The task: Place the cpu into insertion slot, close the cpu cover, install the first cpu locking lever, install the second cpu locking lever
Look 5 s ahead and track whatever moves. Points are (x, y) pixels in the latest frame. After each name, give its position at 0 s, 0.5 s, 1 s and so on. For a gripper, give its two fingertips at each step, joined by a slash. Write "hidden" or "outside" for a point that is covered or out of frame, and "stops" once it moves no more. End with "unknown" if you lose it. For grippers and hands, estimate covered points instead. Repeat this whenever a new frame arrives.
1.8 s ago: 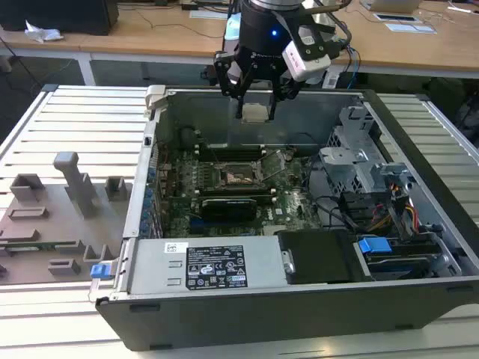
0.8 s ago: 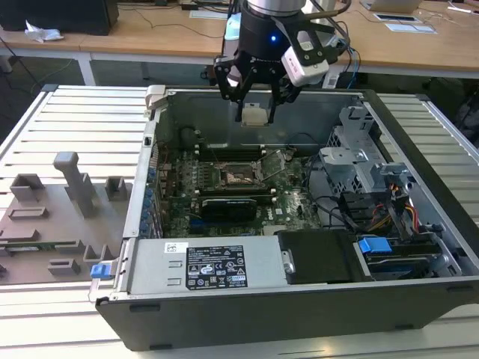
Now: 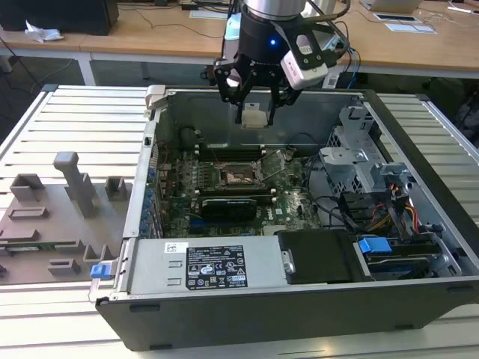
silver square CPU: (254, 120) (254, 122) (254, 124) (254, 125) (254, 125) (253, 126) (253, 127) (253, 128) stops
gripper: (267, 122)/(240, 121) (266, 125)/(240, 123) (266, 126)/(240, 125) (266, 127)/(240, 126) (266, 128)/(240, 127) (265, 129)/(240, 128) (265, 129)/(240, 128) (265, 130)/(240, 129) stops

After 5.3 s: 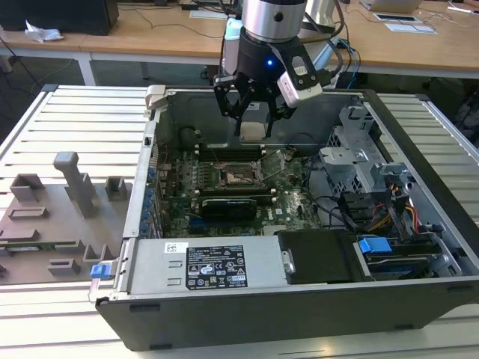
silver square CPU: (252, 132) (252, 133) (252, 134) (252, 135) (252, 136) (252, 137) (252, 137) (251, 138) (251, 140) stops
gripper: (265, 134)/(239, 133) (264, 135)/(239, 134) (264, 136)/(239, 135) (264, 137)/(239, 136) (264, 138)/(239, 137) (264, 139)/(239, 138) (264, 139)/(239, 138) (264, 140)/(239, 139) (263, 141)/(239, 141) stops

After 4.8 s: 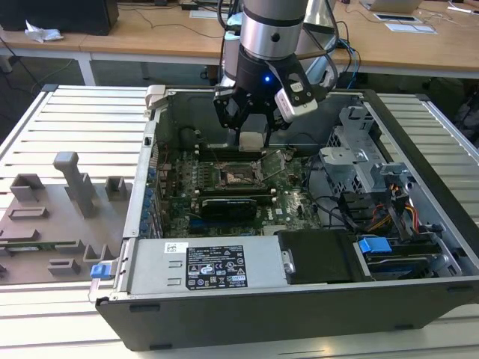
silver square CPU: (251, 142) (251, 143) (251, 144) (251, 145) (251, 147) (250, 149) (250, 152) (250, 154) (249, 156) (249, 157) (249, 160)
gripper: (263, 144)/(238, 143) (263, 145)/(238, 144) (263, 146)/(238, 145) (263, 147)/(238, 146) (262, 148)/(238, 148) (262, 152)/(238, 151) (261, 154)/(238, 153) (261, 156)/(237, 155) (261, 158)/(237, 158) stops

